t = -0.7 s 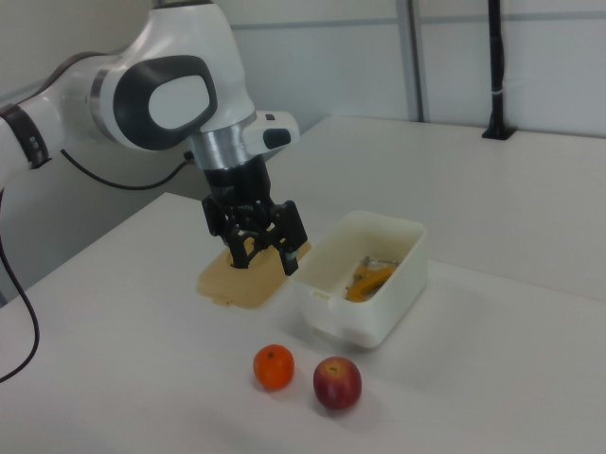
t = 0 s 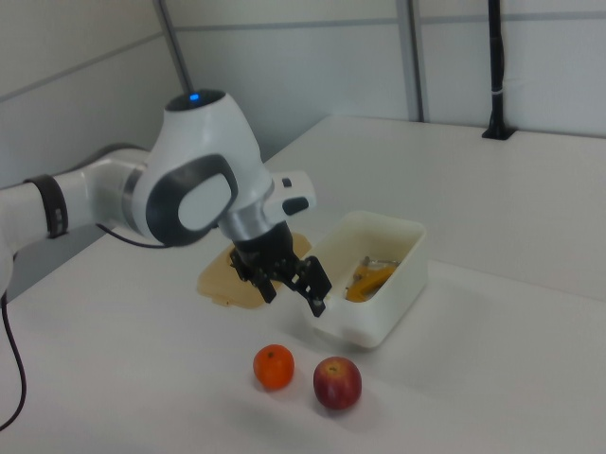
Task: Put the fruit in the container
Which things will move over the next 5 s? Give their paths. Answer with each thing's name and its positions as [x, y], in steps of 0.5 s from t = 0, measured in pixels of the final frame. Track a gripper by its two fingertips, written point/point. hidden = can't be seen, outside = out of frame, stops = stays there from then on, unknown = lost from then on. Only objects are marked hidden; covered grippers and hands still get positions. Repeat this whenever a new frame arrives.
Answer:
red apple: [337, 383] [337, 383] [337, 383] [334, 367] [331, 338] [336, 280] [346, 275] [361, 299] stops
gripper: [320, 312]/[275, 300] [335, 359]/[292, 346] [349, 383]/[306, 372] [351, 383]/[315, 376] [341, 342]/[305, 333] [342, 273]/[309, 258] [349, 271]/[311, 252] [333, 298]/[292, 282] [294, 335]/[253, 326] [288, 358]/[247, 353] [289, 374]/[248, 371]

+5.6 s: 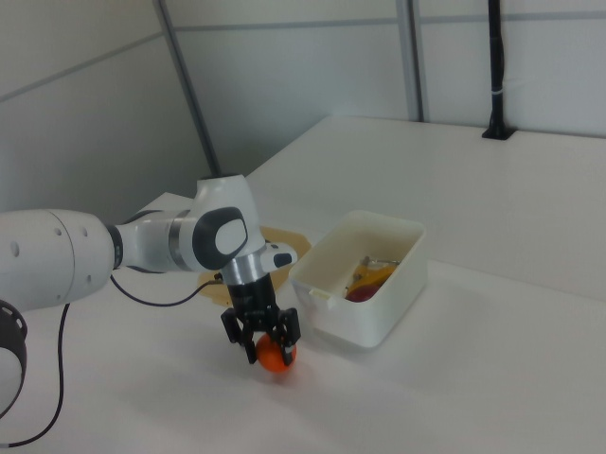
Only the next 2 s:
orange: [276, 351] [295, 310] [315, 270] [325, 271] [328, 298]
gripper: [288, 366]/[256, 364] [303, 310]/[272, 305] [320, 285]/[289, 277] [345, 271]/[311, 258] [340, 295]/[298, 279]

